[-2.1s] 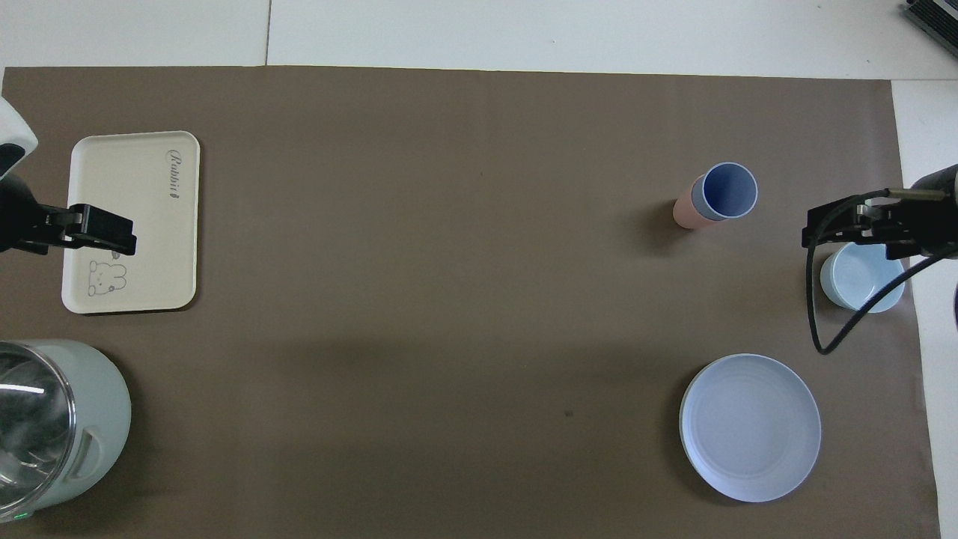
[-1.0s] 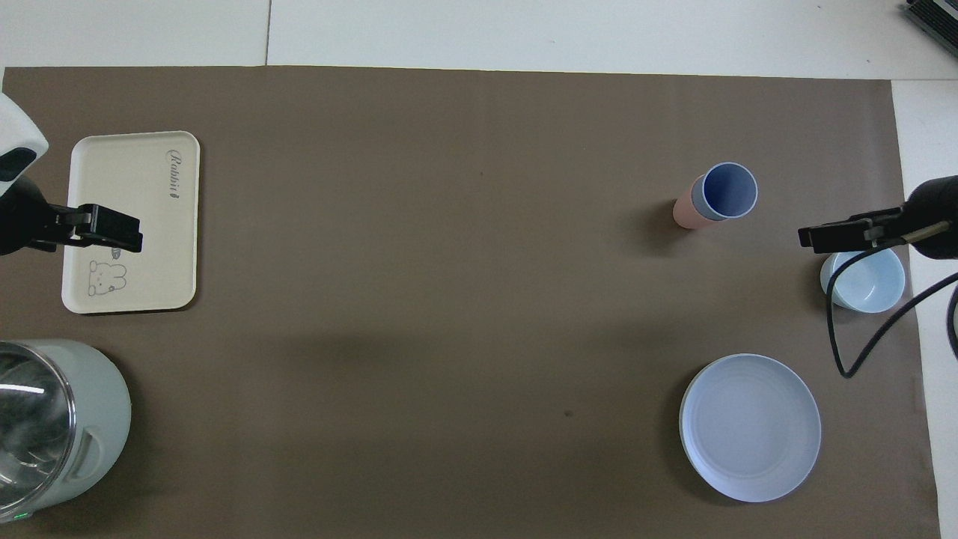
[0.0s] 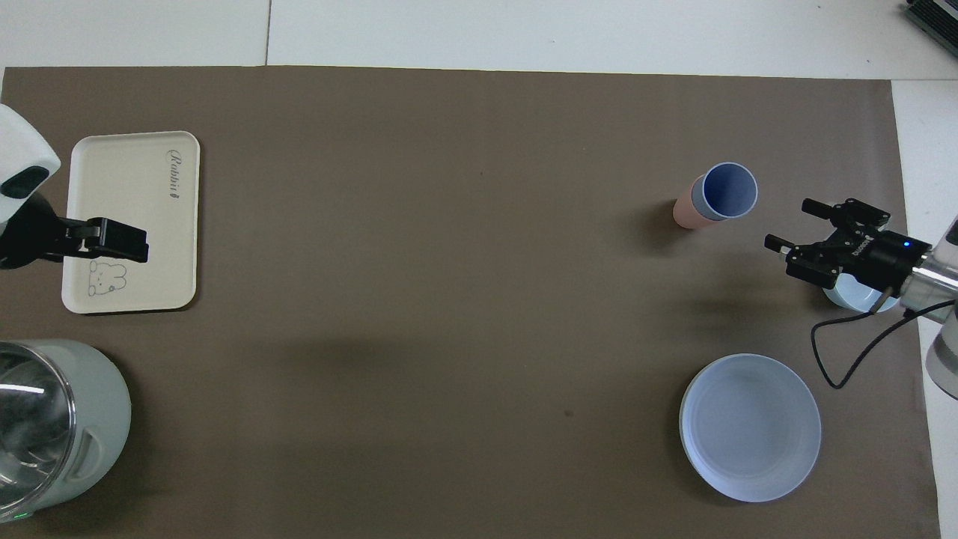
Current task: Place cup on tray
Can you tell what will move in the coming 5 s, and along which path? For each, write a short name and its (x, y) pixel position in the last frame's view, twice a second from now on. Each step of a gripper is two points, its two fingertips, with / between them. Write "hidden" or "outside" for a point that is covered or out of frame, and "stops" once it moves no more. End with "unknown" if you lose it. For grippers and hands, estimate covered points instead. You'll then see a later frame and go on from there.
blue cup: (720, 195) (720, 195) (716, 195) (716, 193) (718, 191) (715, 179) (703, 166) (710, 164) (714, 158) (679, 159) (637, 171)
pink cup: (708, 201) (708, 201) (704, 201) (704, 201) (706, 199) (707, 189) (702, 178) (715, 175) (724, 170) (696, 172) (658, 185)
robot's left gripper: (139, 252)/(60, 253) (140, 253)/(61, 254) (137, 253)/(58, 254) (137, 253)/(57, 254) (137, 253)/(57, 254) (145, 250)/(65, 250) (201, 202)/(134, 212) (338, 151)/(284, 176) (423, 111)/(384, 143) (482, 99)/(449, 129) (538, 101)/(507, 127)
robot's right gripper: (804, 204)/(769, 238) (759, 201)/(725, 231) (727, 189)/(692, 219) (724, 187)/(689, 218) (711, 183)/(678, 211) (723, 170)/(685, 195) (711, 158)/(669, 190) (719, 154)/(680, 193) (742, 139)/(707, 184) (701, 148)/(664, 195) (642, 172)/(606, 221)

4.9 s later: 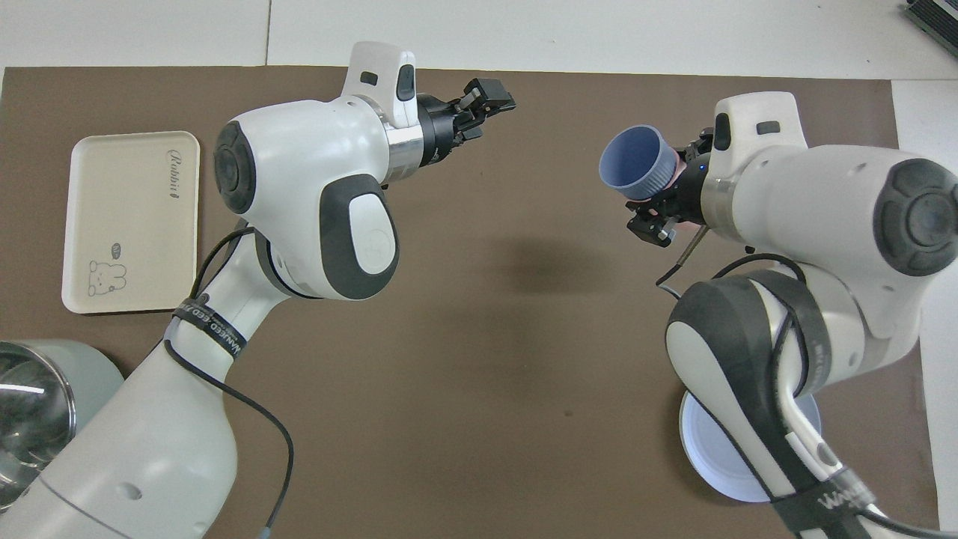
blue cup: (645, 166) (608, 187) (608, 187) (608, 187) (611, 186) (600, 176) (571, 159) (344, 110) (120, 113) (58, 153) (87, 167)
pink cup: (666, 180) (631, 202) (630, 202) (630, 202) (632, 201) (633, 200) (630, 200) (656, 175) (692, 147) (722, 155) (720, 181)
robot's left gripper: (527, 98)/(497, 124) (550, 133)/(515, 155) (562, 166)/(528, 183) (577, 180)/(551, 192) (568, 177)/(566, 178) (567, 178)/(565, 179) (506, 140)/(504, 141) (284, 79)/(281, 81) (59, 103)/(56, 104) (1, 149)/outside (36, 163)/(34, 164)
robot's right gripper: (652, 167)/(615, 215) (638, 174)/(602, 223) (639, 174)/(602, 223) (639, 174)/(603, 223) (643, 173)/(607, 221) (642, 175)/(605, 223) (640, 174)/(603, 222) (666, 154)/(622, 197) (710, 129)/(665, 163) (735, 138)/(697, 167) (731, 165)/(697, 193)

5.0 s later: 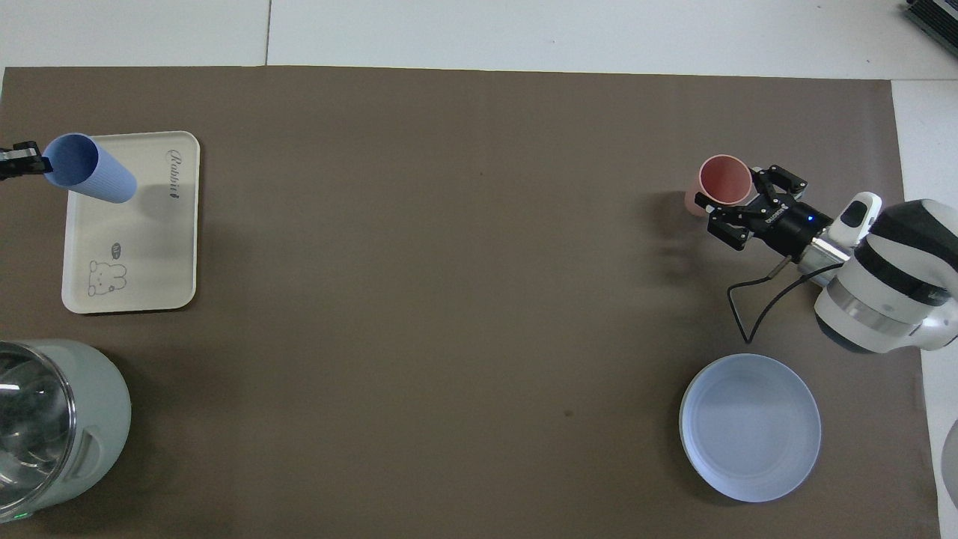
robot's left gripper: (40, 164)/(37, 165) (56, 173)/(54, 174) (68, 163)/(33, 175) (114, 153)/(61, 162) (182, 178)/(121, 176) (209, 178)/(138, 179) (175, 172)/(94, 177) (156, 154)/(75, 162) (150, 152)/(72, 163) (159, 160)/(82, 172) (162, 188)/(84, 198)
robot's right gripper: (731, 166)/(698, 195) (736, 172)/(698, 204) (754, 156)/(706, 187) (778, 152)/(733, 194) (810, 155)/(761, 200) (847, 190)/(785, 216) (823, 235)/(752, 246) (881, 256)/(800, 255) (929, 269)/(846, 261) stops

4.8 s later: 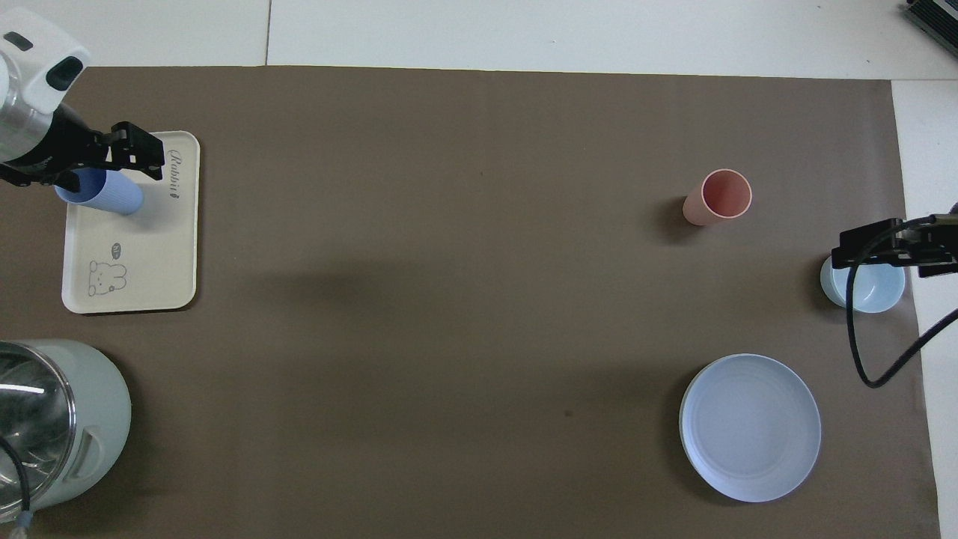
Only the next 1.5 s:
robot's left gripper: (152, 170)/(75, 182) (149, 200)/(68, 209) (123, 239)/(39, 248) (111, 256)/(25, 264)

